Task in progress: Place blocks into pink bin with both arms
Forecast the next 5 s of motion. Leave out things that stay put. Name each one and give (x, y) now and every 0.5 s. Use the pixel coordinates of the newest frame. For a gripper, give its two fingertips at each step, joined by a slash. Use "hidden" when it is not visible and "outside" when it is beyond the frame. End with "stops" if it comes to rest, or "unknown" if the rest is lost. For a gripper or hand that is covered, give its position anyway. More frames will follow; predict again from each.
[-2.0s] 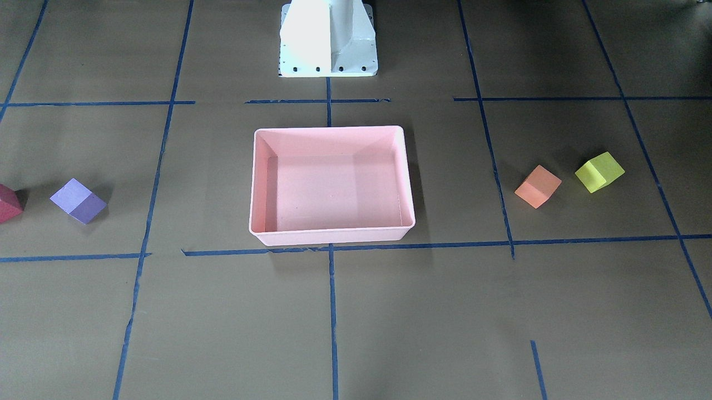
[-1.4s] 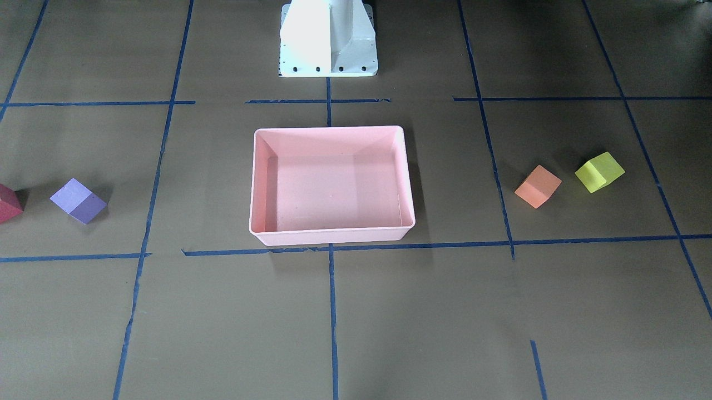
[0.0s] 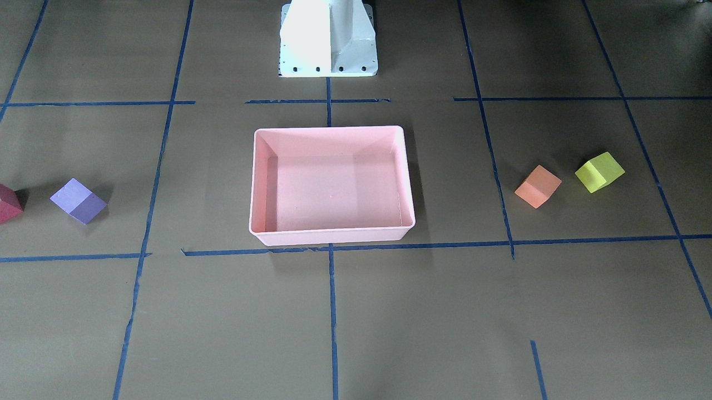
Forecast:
red block: (4, 204) (4, 204) (4, 204) (4, 204) (6, 204) (10, 203) (49, 180) (113, 143) (225, 132) (267, 153) (299, 177)
robot's left gripper: outside outside outside outside outside/(711, 75) outside/(711, 75) outside/(711, 76) outside/(681, 84) (669, 124)/(634, 114) (661, 146)/(626, 139) (643, 152)/(607, 155)
robot's right gripper: outside outside outside outside (8, 187)/outside (16, 191)/outside (33, 167)/(3, 182) (124, 131)/(95, 142) (245, 124)/(218, 130) (310, 148)/(284, 149) (330, 167)/(301, 167)

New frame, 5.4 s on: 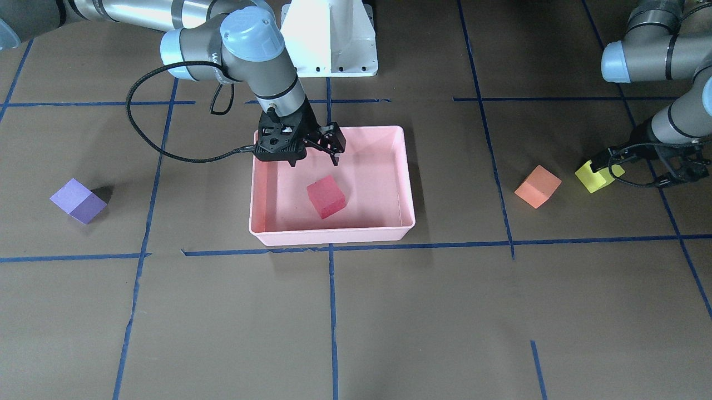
yellow block: (600, 172) (600, 172) (600, 172) (587, 166) (543, 144) (499, 123) (442, 147) (384, 175) (358, 188) stops
robot's left gripper: (628, 160)/(593, 168) (624, 162)/(590, 174) (624, 164)/(591, 177) (614, 169)/(582, 179) (592, 157)/(571, 160) (513, 121)/(493, 124) (400, 124)/(379, 127) (377, 167)/(355, 172) (378, 162)/(341, 167) stops
robot's right gripper: (335, 163)/(296, 164) (327, 156)/(288, 158) (324, 154)/(285, 156) (321, 142)/(281, 147) (248, 132)/(209, 136) (172, 160)/(131, 160) (89, 182)/(41, 184) (55, 191)/(8, 193) (64, 211)/(22, 219) (73, 210)/(39, 207) (84, 198)/(51, 187)

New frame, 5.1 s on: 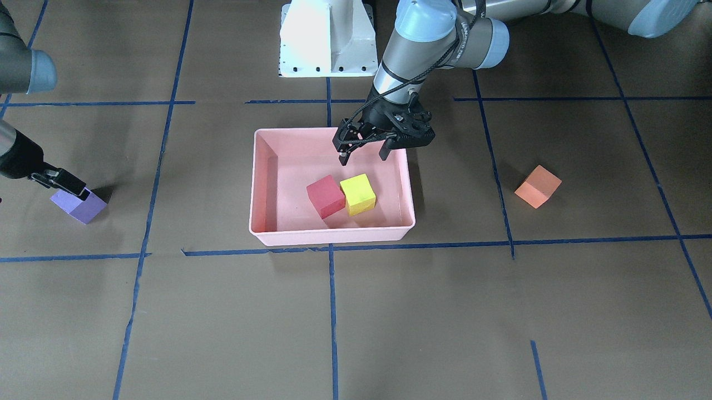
purple block: (78, 201) (78, 201) (79, 200) (79, 200) (149, 176) (222, 152) (278, 138) (288, 155) (298, 172) stops
orange block: (538, 187) (538, 187) (538, 187) (538, 187) (538, 187) (538, 187) (538, 187) (538, 187) (538, 187) (538, 187) (520, 181)
robot's left gripper: (379, 160)/(342, 164) (382, 155)/(345, 159) (382, 150)/(346, 153) (402, 134)/(366, 135) (472, 133)/(436, 132) (524, 138)/(486, 135) (561, 144)/(523, 140) (565, 161)/(528, 162) (560, 167)/(530, 183) (548, 168)/(523, 190) (549, 171)/(525, 194)
robot's right gripper: (86, 196)/(53, 185) (90, 197)/(55, 185) (91, 207)/(56, 194) (87, 207)/(64, 198) (112, 186)/(87, 178) (226, 143)/(199, 140) (293, 136)/(268, 133) (302, 148)/(278, 144) (302, 145)/(262, 139) (275, 134)/(236, 129) (269, 134)/(229, 129)

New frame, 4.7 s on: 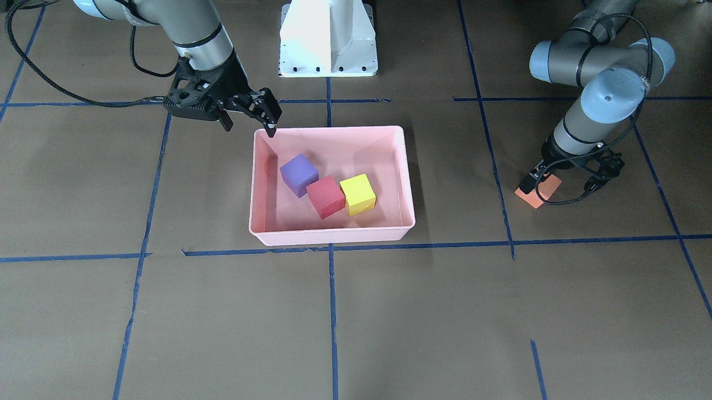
orange block: (538, 187) (503, 177) (468, 167) (433, 157) (388, 141) (361, 154) (343, 166) stops
robot's left gripper: (547, 169)/(523, 191) (548, 174)/(524, 196) (525, 177)/(509, 189) (446, 151)/(429, 160) (394, 134)/(375, 140) (397, 127)/(363, 134) (439, 124)/(404, 128) (541, 127)/(502, 124) (658, 124)/(613, 117) outside/(706, 108) outside
robot's right gripper: (272, 134)/(232, 128) (266, 135)/(227, 129) (237, 132)/(197, 126) (178, 125)/(135, 123) (160, 125)/(117, 124) (147, 126)/(104, 125) (75, 127)/(27, 130) outside outside outside outside

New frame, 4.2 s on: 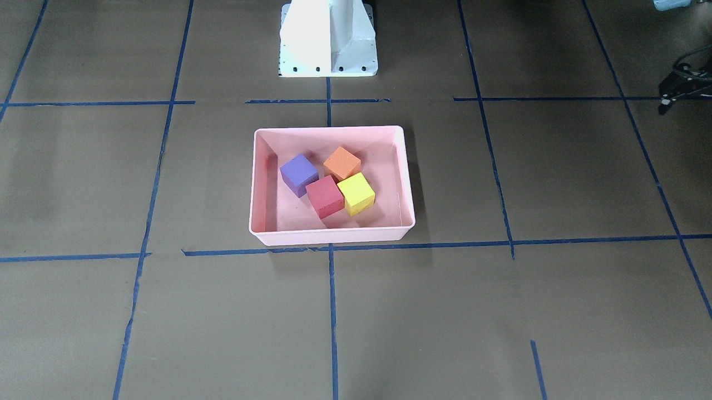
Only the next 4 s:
robot's left gripper: (710, 122)/(661, 113) outside outside outside outside outside outside outside outside

